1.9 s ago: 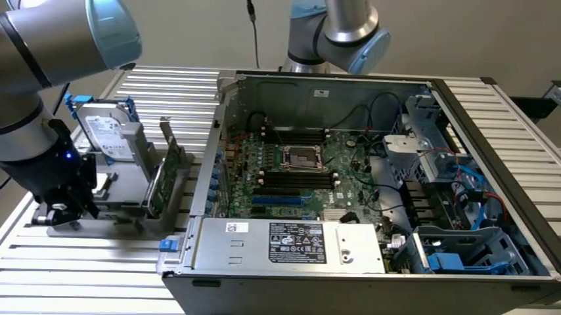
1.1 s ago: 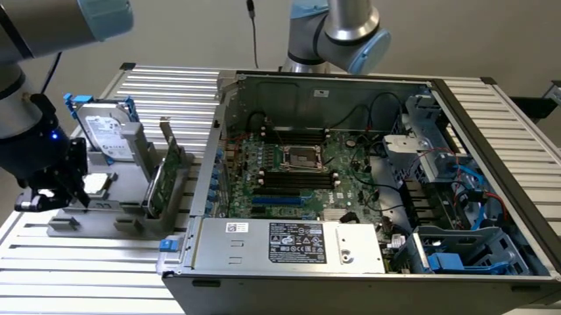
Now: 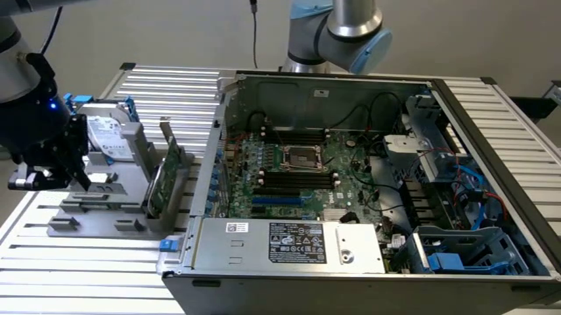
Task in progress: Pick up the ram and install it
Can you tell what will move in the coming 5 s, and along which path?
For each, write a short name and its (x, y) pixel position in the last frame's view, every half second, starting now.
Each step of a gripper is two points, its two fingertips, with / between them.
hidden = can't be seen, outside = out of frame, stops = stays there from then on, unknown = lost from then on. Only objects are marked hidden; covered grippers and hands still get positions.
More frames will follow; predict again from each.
green RAM stick: (77, 186) (83, 174) (90, 163) (96, 152) (102, 141) (112, 127) (124, 115) (137, 103) (154, 100) (172, 98) (192, 97)
gripper: (83, 184)/(82, 186) (89, 174)/(88, 176) (94, 164)/(92, 166) (101, 152)/(100, 154) (111, 140)/(109, 142) (121, 126)/(120, 128) (134, 111)/(133, 113) (148, 100)/(147, 103) (164, 97)/(164, 99) (183, 95)/(183, 98) (203, 95)/(202, 97)

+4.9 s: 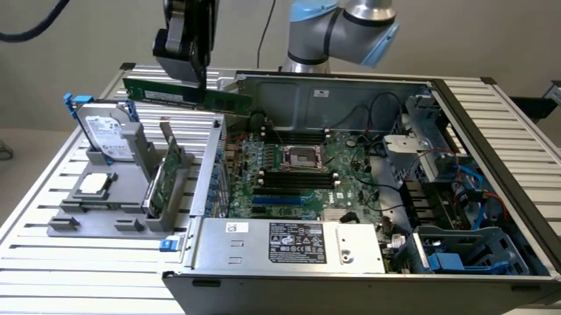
green RAM stick: (188, 97) (208, 97) (230, 97) (251, 97) (272, 98) (293, 99) (302, 101) (306, 102) (309, 104) (312, 105) (315, 106)
gripper: (199, 95)/(198, 97) (219, 95)/(218, 97) (239, 95)/(239, 97) (261, 95)/(260, 98) (281, 96)/(281, 98) (302, 97)/(302, 99) (318, 99)/(318, 101) (321, 101)/(321, 103) stops

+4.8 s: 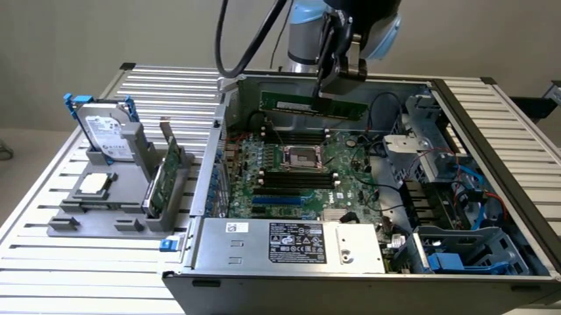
green RAM stick: (314, 106) (316, 107) (318, 109) (317, 112) (316, 111) (314, 110) (313, 111) (312, 112) (310, 114) (309, 116) (308, 118)
gripper: (320, 104)/(320, 106) (322, 104)/(322, 106) (324, 107)/(324, 109) (323, 110)/(323, 112) (320, 109)/(321, 111) (318, 107)/(319, 109) (317, 107)/(318, 109) (315, 108)/(316, 110) (314, 111)/(314, 112) (312, 114)/(312, 115) (311, 116)/(311, 118)

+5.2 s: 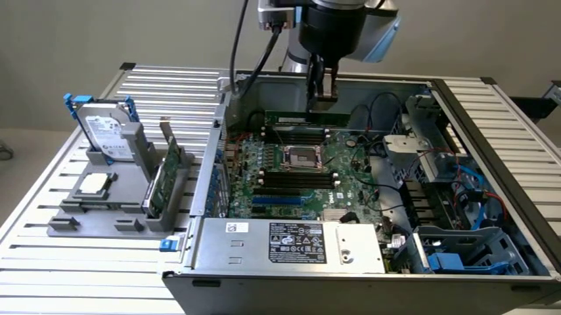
green RAM stick: (308, 119) (308, 120) (308, 121) (308, 122) (307, 123) (306, 128) (305, 134) (305, 138) (304, 142) (303, 145) (303, 150)
gripper: (311, 117)/(312, 118) (311, 119)/(311, 121) (311, 120)/(311, 121) (311, 120)/(311, 121) (311, 120)/(311, 122) (310, 124)/(310, 126) (309, 131)/(309, 133) (308, 135)/(308, 137) (308, 140)/(308, 141) (307, 144)/(307, 146) (306, 148)/(307, 150)

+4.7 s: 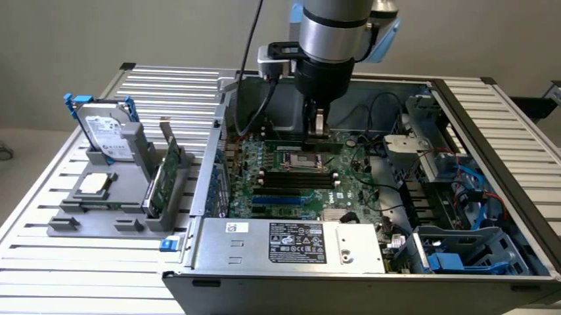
green RAM stick: (303, 147) (303, 151) (302, 156) (301, 160) (301, 164) (300, 169) (300, 173) (299, 176) stops
gripper: (307, 146)/(307, 147) (306, 150)/(306, 151) (305, 154)/(306, 155) (305, 158)/(305, 159) (304, 162)/(304, 163) (304, 165)/(304, 167) (303, 169)/(303, 170) (302, 172)/(303, 174) stops

